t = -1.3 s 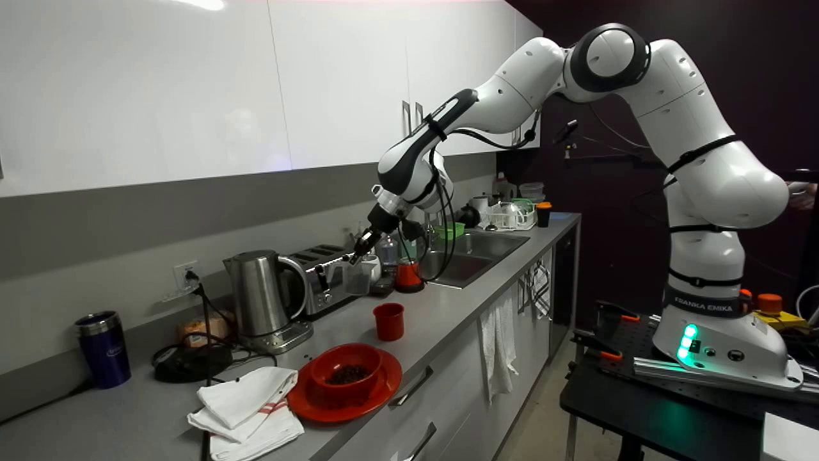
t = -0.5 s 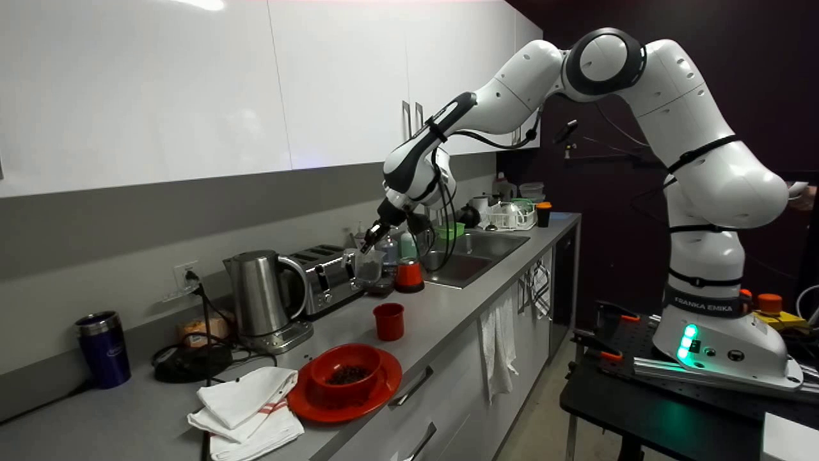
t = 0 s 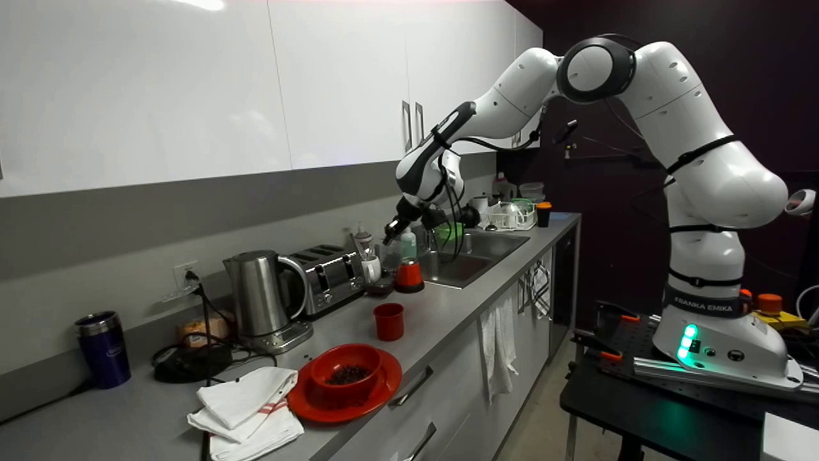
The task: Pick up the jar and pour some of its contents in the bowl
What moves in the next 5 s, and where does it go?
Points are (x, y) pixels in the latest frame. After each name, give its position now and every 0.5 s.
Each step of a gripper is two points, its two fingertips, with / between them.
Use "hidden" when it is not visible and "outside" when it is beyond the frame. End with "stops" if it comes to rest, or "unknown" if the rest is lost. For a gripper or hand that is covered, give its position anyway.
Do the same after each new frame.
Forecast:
clear plastic jar: (389, 256) (408, 264) (417, 276) (420, 282) (421, 291) stops
gripper: (384, 243)/(384, 244) (404, 256)/(403, 256) (411, 269)/(410, 270) (411, 274)/(410, 275) (411, 284)/(410, 284) (413, 286)/(412, 286) (413, 286)/(412, 287) (417, 284)/(410, 291) (417, 278)/(405, 290) (406, 252)/(393, 262) (403, 250)/(389, 255)

